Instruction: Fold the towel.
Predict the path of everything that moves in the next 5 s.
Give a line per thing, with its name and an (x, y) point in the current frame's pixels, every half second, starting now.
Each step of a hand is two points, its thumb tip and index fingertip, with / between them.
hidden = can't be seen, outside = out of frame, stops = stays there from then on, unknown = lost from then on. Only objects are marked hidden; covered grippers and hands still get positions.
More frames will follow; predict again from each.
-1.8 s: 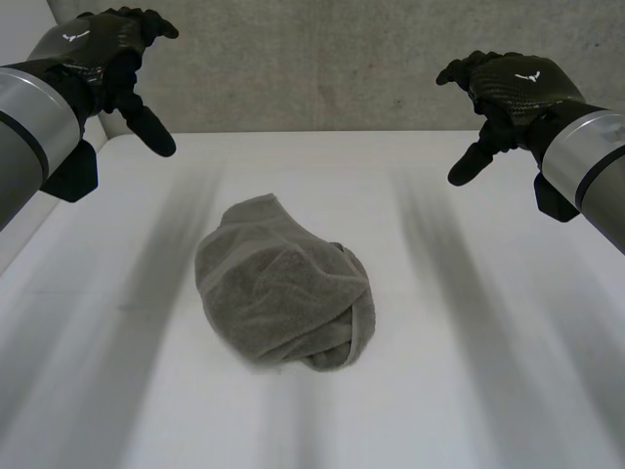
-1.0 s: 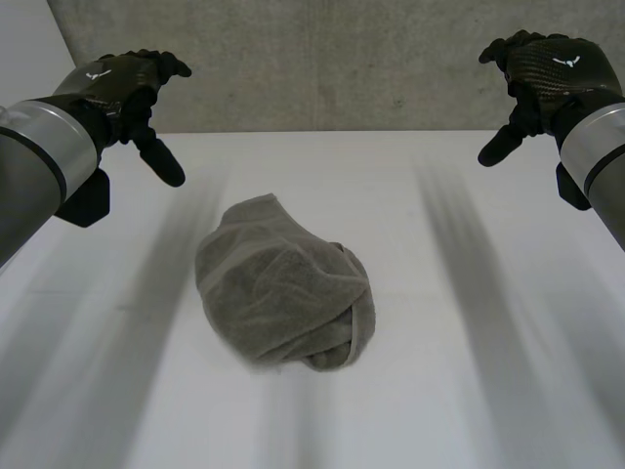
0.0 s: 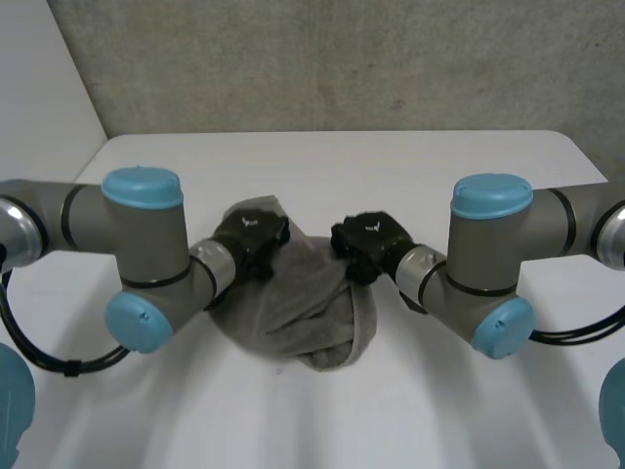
gray towel: (286, 290) (286, 290) (286, 290) (286, 290) (287, 290) (282, 282) (273, 268) (218, 228) (314, 268) (345, 289) (348, 301)
left robot hand: (266, 276)/(285, 240) (246, 295)/(270, 245) (227, 315)/(254, 249) (234, 321)/(264, 273) (245, 332)/(275, 302) (235, 298)/(261, 272) (217, 229)/(237, 208) (121, 106)/(144, 95) (171, 180)/(185, 169) (191, 226)/(202, 214) (193, 252)/(203, 239)
right robot hand: (353, 276)/(339, 252) (370, 296)/(340, 260) (387, 317)/(342, 268) (394, 312)/(343, 257) (405, 313)/(357, 258) (390, 315)/(338, 259) (351, 308)/(292, 250) (338, 235)/(304, 196) (430, 238)/(405, 211) (472, 280)/(449, 249) (496, 323)/(475, 286)

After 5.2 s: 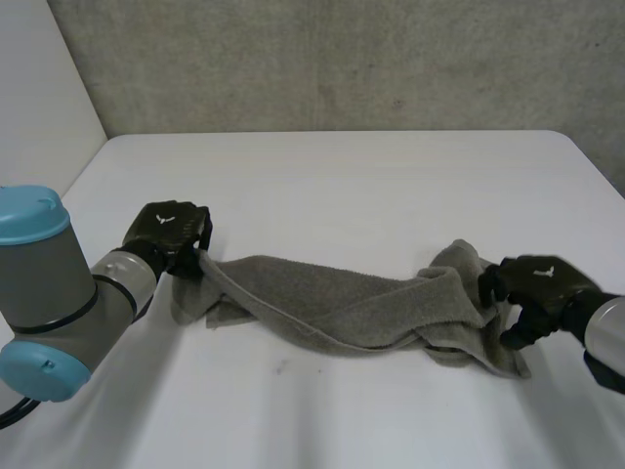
gray towel: (350, 306) (350, 306) (350, 307) (335, 144) (334, 131) (365, 242) (368, 178) (314, 182) (321, 252) (347, 87) (349, 183)
left robot hand: (193, 262)/(203, 249) (193, 262)/(203, 249) (194, 264)/(203, 251) (163, 73)/(175, 63) (170, 113)/(181, 104) (190, 216)/(200, 205) (168, 100)/(179, 90) (137, 79)/(149, 66) (132, 170)/(146, 156) outside outside
right robot hand: (506, 340)/(485, 301) (519, 394)/(482, 333) (470, 371)/(451, 320) (511, 99)/(495, 78) (482, 168)/(459, 147) (486, 261)/(469, 237) (520, 104)/(504, 77) (530, 149)/(512, 123) (535, 199)/(512, 180) outside outside

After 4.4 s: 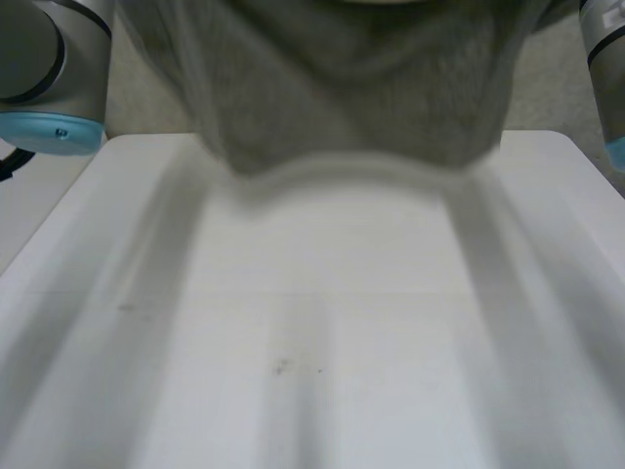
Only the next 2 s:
gray towel: (347, 68) (349, 164) (351, 259) (349, 288) (346, 274)
left robot hand: outside outside (140, 297)/(158, 280) (155, 267)/(175, 233) (180, 216)/(203, 154)
right robot hand: outside outside (543, 326)/(508, 307) (538, 296)/(503, 261) (530, 245)/(496, 186)

